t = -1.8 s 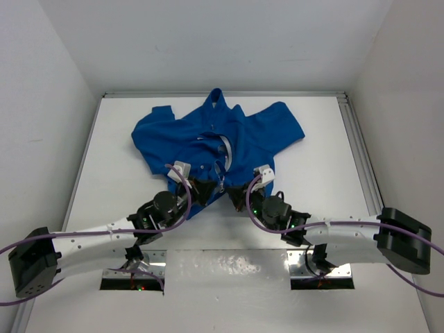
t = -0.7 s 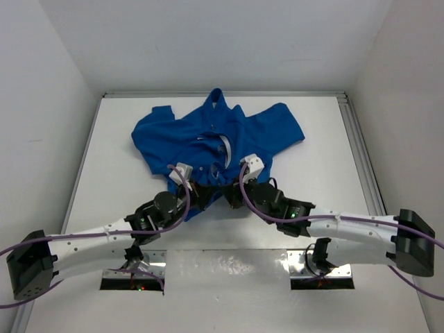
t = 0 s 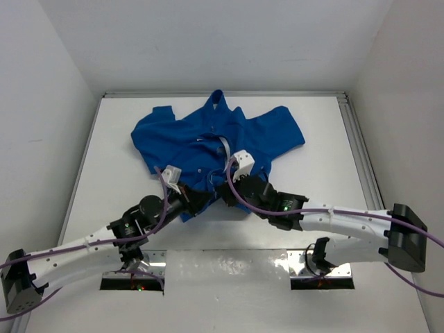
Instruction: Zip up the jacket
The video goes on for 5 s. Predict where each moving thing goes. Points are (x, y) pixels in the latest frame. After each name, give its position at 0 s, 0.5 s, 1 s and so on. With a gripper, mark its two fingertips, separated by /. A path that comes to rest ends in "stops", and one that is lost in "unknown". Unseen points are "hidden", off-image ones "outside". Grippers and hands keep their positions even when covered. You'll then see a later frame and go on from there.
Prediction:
blue jacket: (216, 151) (216, 151) (216, 152) (216, 153) (216, 155) (217, 160) (217, 163) stops
robot's left gripper: (212, 193)/(213, 193) (214, 196)/(215, 196) (216, 200)/(217, 200) (216, 203)/(217, 204) (221, 214)/(222, 215) (222, 224)/(223, 225) (218, 235)/(218, 235) stops
robot's right gripper: (217, 185)/(217, 185) (221, 185)/(221, 185) (220, 187)/(220, 187) (225, 192)/(225, 192) (232, 204)/(232, 204) (236, 214)/(239, 213) (234, 227)/(234, 227) (232, 244)/(238, 241) (220, 243)/(226, 240) (216, 245)/(221, 242) (214, 246)/(221, 242)

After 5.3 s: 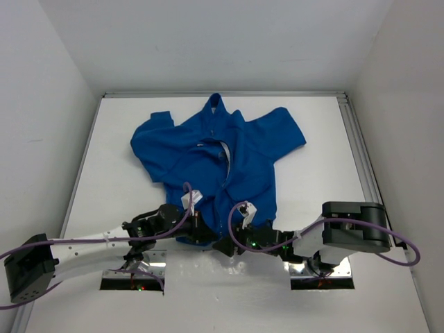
robot's left gripper: (217, 236)/(217, 236) (217, 236)/(217, 236) (215, 237)/(215, 238) (213, 237)/(214, 237) (211, 234)/(212, 234) (210, 236)/(210, 236) (200, 209)/(201, 209) (181, 206)/(181, 206) (181, 207)/(186, 206) (200, 210)/(202, 210) (216, 204)/(216, 204)
robot's right gripper: (213, 245)/(220, 240) (218, 243)/(220, 242) (218, 243)/(218, 243) (220, 238)/(220, 238) (215, 221)/(215, 221) (216, 191)/(216, 191) (243, 102)/(243, 102) (285, 80)/(285, 80) (299, 103)/(299, 103) (260, 164)/(261, 164) (266, 178)/(268, 178)

